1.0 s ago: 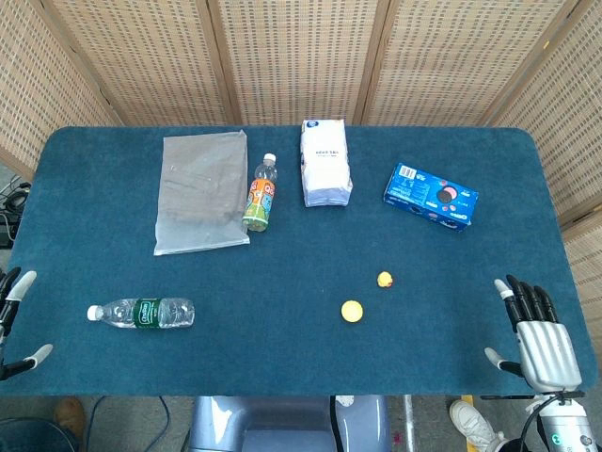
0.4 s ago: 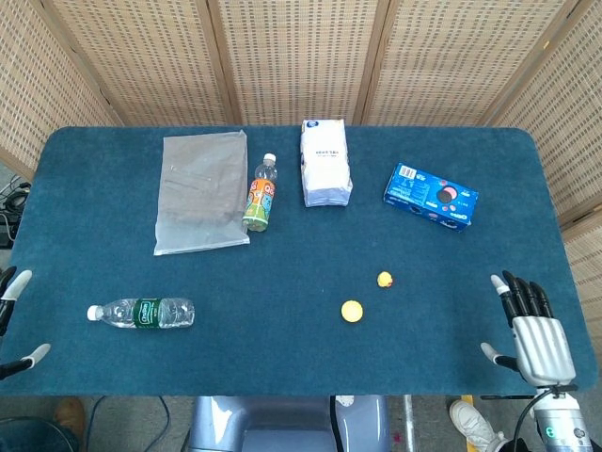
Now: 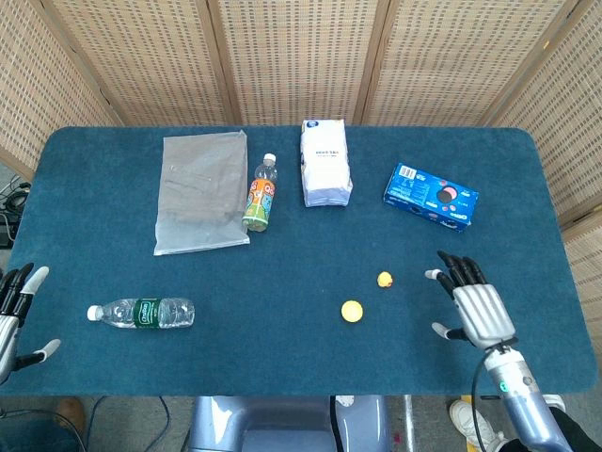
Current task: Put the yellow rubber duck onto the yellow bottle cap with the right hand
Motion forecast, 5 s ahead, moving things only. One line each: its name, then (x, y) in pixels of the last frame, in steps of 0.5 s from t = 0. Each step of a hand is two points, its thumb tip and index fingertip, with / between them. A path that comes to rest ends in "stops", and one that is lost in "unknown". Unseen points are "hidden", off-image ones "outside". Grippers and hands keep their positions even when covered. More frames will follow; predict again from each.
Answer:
yellow rubber duck: (385, 280) (385, 280) (385, 280) (385, 280) (383, 282) (370, 288) (346, 308) (344, 312) (350, 311) stops
left robot hand: (58, 342)/(46, 268) (67, 334)/(57, 263) (67, 332)/(56, 261) (65, 333)/(56, 262) (66, 334)/(57, 262) (68, 334)/(61, 263) (70, 335)/(62, 264) (71, 337)/(64, 265) stops
right robot hand: (434, 325)/(427, 274) (379, 292)/(372, 261) (380, 290)/(375, 265) (386, 289)/(383, 269) (386, 289)/(384, 272) (375, 296)/(371, 278) (352, 316)/(345, 297) (349, 319)/(343, 301) (355, 320)/(346, 298) (362, 319)/(348, 288) (396, 316)/(387, 268)

